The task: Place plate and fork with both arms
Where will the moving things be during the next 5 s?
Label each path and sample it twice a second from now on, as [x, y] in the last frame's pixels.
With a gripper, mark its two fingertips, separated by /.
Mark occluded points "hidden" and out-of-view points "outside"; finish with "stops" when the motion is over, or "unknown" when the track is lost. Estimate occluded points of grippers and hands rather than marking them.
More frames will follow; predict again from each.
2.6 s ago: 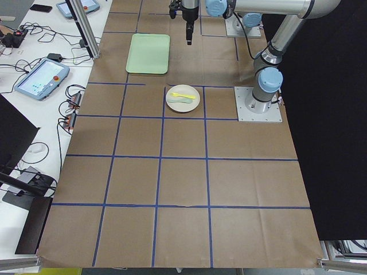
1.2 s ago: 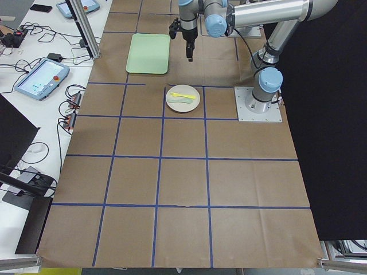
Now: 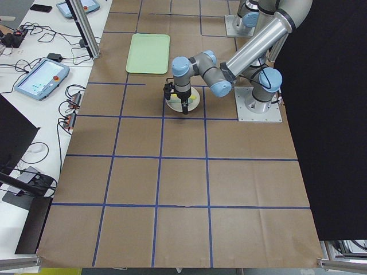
white round plate: [183, 99] [183, 99] [183, 99] [183, 99] [183, 98] [181, 92] [169, 77] [158, 62] [153, 58] [149, 55] [146, 53]
robot's left gripper: [186, 113]/[186, 100] [186, 119]/[185, 106] [186, 118]/[185, 107] [186, 115]/[185, 108] [186, 112]/[186, 111] [185, 105]/[185, 104] [179, 89]/[179, 89] [164, 73]/[164, 73] [153, 66]/[153, 65] [146, 64]/[147, 63] [146, 66]/[147, 60]

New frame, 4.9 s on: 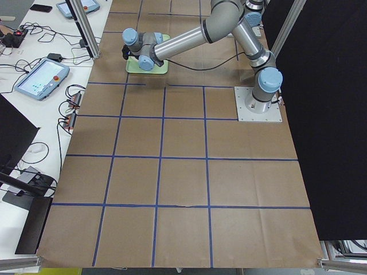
robot's left gripper: [146, 66]/[147, 61] [149, 63]/[150, 51] [161, 48]/[163, 36] [172, 41]/[173, 29] [179, 44]/[179, 32] [178, 45]/[179, 34] stops
robot's right gripper: outside outside outside outside outside [163, 10]/[163, 1] [154, 28]/[155, 19] [150, 39]/[152, 30] [150, 43]/[151, 38] [148, 48]/[149, 43] [147, 52]/[148, 47]

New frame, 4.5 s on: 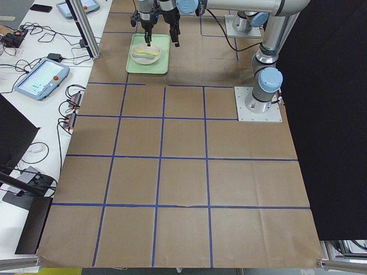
yellow plastic fork: [147, 52] [147, 52] [147, 52] [146, 52] [146, 52] [146, 49] [148, 41] [149, 38] stops
robot's right gripper: [148, 48]/[149, 43] [147, 52]/[148, 47] [147, 53]/[148, 48] [148, 53]/[148, 50] [147, 52]/[148, 50] [147, 48]/[148, 46] [150, 39]/[150, 37] [151, 31]/[151, 30] [151, 36]/[152, 34] [151, 37]/[151, 33] [152, 26]/[153, 18]

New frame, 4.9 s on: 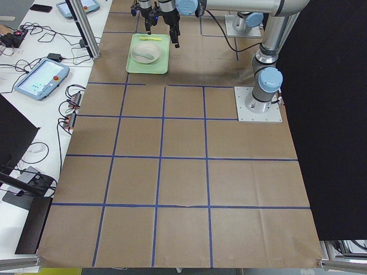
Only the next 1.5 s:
robot's right gripper: [151, 29]/[152, 22] [159, 8]/outside outside outside

